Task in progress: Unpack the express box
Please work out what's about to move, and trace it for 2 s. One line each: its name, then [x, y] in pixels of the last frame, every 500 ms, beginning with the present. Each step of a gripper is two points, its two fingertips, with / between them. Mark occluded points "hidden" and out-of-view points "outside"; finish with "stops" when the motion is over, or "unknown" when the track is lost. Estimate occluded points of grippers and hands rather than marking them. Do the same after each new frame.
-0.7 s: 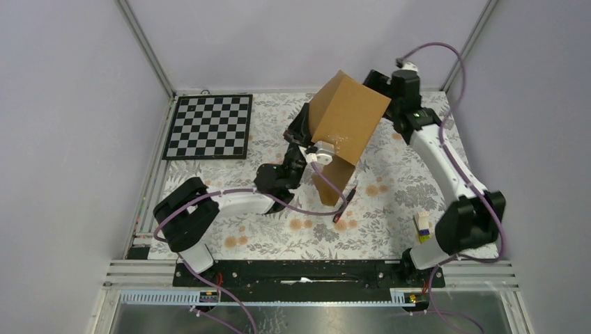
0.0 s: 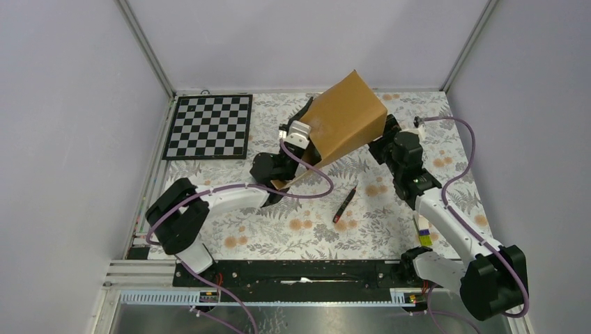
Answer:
brown cardboard box: [340, 122] [336, 119] [331, 117] [328, 138] [325, 160]
red utility knife: [344, 205] [351, 210] [356, 214] stops
robot's left gripper: [312, 96]/[312, 96] [297, 121]/[321, 138] [292, 142]/[313, 160] [252, 111]/[279, 107] [253, 127]/[278, 122]
robot's right gripper: [354, 124]/[367, 141] [312, 46]/[330, 53] [333, 63]/[355, 74] [355, 95]/[379, 107] [365, 114]/[390, 125]

